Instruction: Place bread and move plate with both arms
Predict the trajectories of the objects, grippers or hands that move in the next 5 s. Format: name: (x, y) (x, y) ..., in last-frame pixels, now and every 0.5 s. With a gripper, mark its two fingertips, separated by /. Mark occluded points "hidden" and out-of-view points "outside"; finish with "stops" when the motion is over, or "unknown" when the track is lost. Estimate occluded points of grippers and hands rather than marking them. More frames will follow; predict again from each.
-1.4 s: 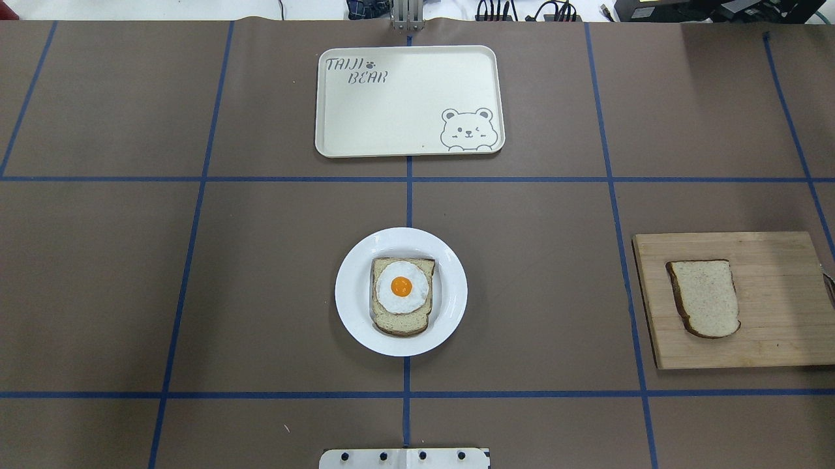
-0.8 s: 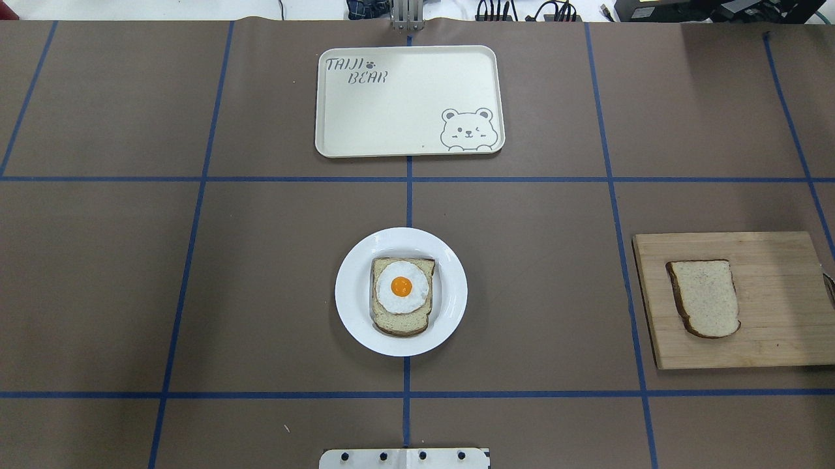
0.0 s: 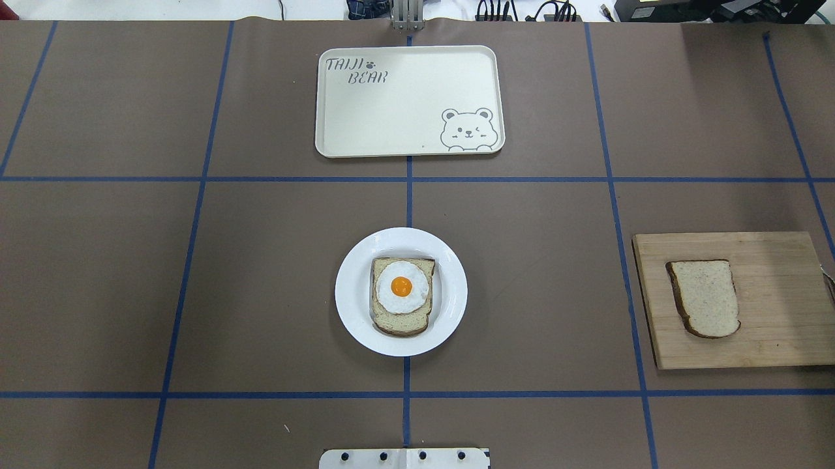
plain bread slice: (703, 298) (703, 298) (703, 298) (703, 298) (703, 298) (703, 298) (703, 298) (700, 299) (697, 298) (702, 288) (697, 256)
robot's right gripper: outside outside (787, 247)/(827, 251) (731, 273)/(766, 277) (716, 286)/(740, 288) (716, 295)/(737, 296) (719, 298)/(738, 299) (720, 303)/(727, 303) (719, 301)/(722, 301) (734, 288)/(736, 288) (739, 259)/(740, 259)

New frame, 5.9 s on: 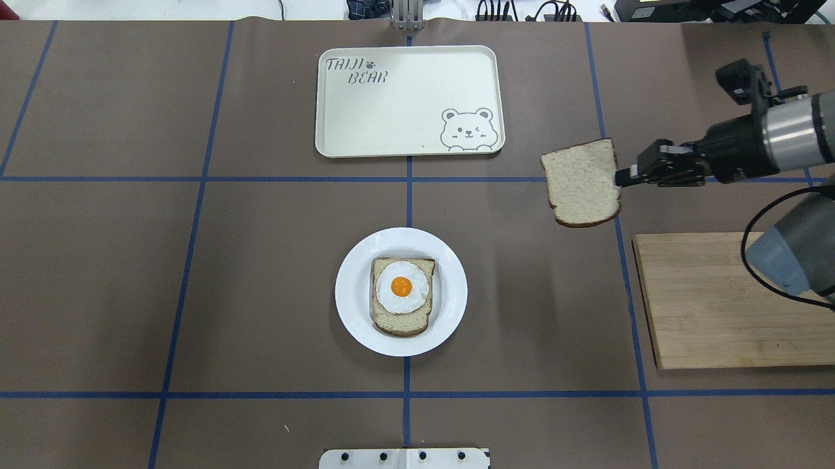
plain bread slice: (581, 182) (480, 211) (432, 234) (420, 252) (408, 270) (401, 279) stops
robot's left gripper: outside outside outside outside outside outside outside outside outside (31, 140)/(69, 141) (147, 173)/(182, 170)
robot's right gripper: (620, 182)/(621, 182) (508, 200)/(509, 200) (433, 266)/(434, 267) (411, 297)/(412, 297) (422, 282)/(423, 282) (427, 284)/(431, 284) (435, 244)/(463, 247) (495, 167)/(541, 180) (657, 122)/(708, 119) outside outside

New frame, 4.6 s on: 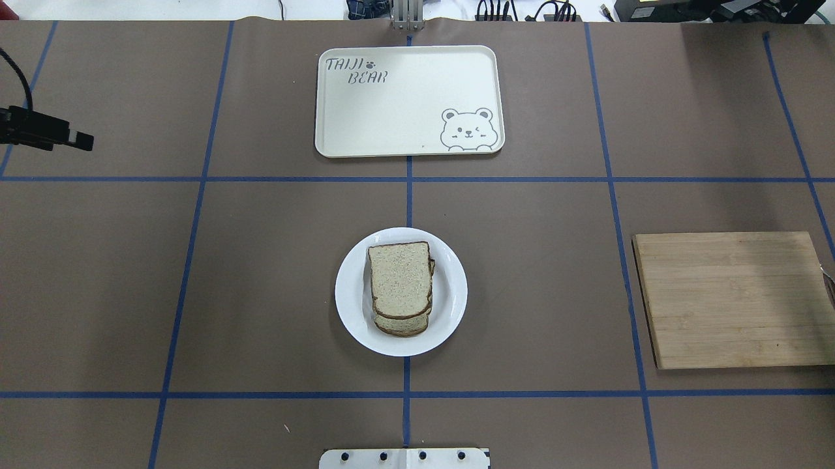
robot's left gripper: (57, 145)/(93, 145) (174, 184)/(210, 182) (260, 230)/(293, 227) (326, 290)/(354, 284) (337, 305)/(360, 300) (335, 306)/(356, 302) (337, 307)/(355, 303) (343, 308)/(359, 304) (352, 314)/(366, 311) (358, 315)/(365, 313) (362, 314)/(365, 314)

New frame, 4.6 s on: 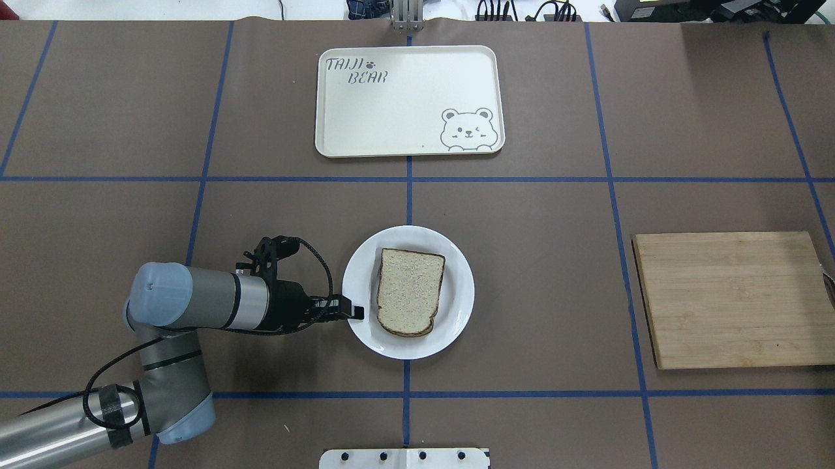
plain bread slice: (410, 290) (409, 274) (409, 258) (414, 205) (417, 148) (391, 87) (393, 63) (396, 72) stops
round white plate: (408, 292) (405, 277) (403, 263) (407, 214) (410, 160) (389, 100) (392, 78) (393, 88) stops
bread slice with egg topping: (408, 296) (405, 281) (403, 267) (407, 220) (411, 167) (390, 109) (393, 87) (397, 95) stops
fried egg: hidden hidden hidden hidden (412, 158) (389, 101) (392, 79) (396, 88) stops
robot's left gripper: (360, 314)/(364, 313) (362, 314)/(365, 313) (357, 286)/(359, 285) (364, 232)/(365, 231) (376, 186)/(377, 183) (366, 126)/(366, 124) (377, 111)/(378, 109) (388, 137)/(395, 119) (393, 147)/(418, 109) (324, 164)/(368, 146) (187, 131)/(239, 148)

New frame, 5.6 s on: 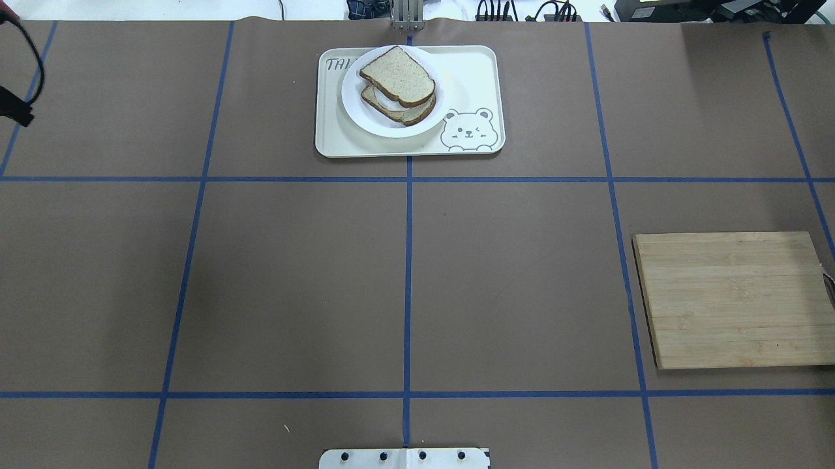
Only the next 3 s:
robot's left gripper: outside/(27, 124) outside outside outside outside stops

